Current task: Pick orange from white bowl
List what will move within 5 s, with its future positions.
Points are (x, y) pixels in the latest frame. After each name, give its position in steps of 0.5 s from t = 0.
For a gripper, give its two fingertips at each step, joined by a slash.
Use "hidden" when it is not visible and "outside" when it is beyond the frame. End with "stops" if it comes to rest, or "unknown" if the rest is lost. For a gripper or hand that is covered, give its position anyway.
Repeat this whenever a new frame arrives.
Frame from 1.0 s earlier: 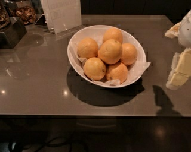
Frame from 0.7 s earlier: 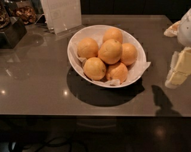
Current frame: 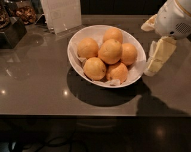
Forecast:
robot gripper: (142, 28)/(148, 74) (129, 31)/(135, 67) (127, 42)/(130, 61) (122, 39)/(126, 64) (118, 35)/(125, 66) (115, 35)/(122, 65) (113, 36)/(120, 66) (113, 37)/(120, 66) (115, 39)/(119, 69) (116, 42)/(120, 71) (114, 41)/(117, 68)

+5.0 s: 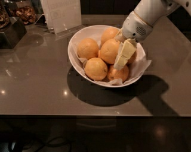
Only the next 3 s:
large orange: (112, 51) (113, 51) (113, 51) (113, 50) (118, 49) (130, 49) (152, 53)
robot gripper: (114, 41)/(117, 68) (114, 41)/(116, 68) (113, 41)/(112, 65) (112, 41)/(110, 61) (118, 40)/(115, 61) (130, 39)/(126, 62) (152, 41)/(145, 68)

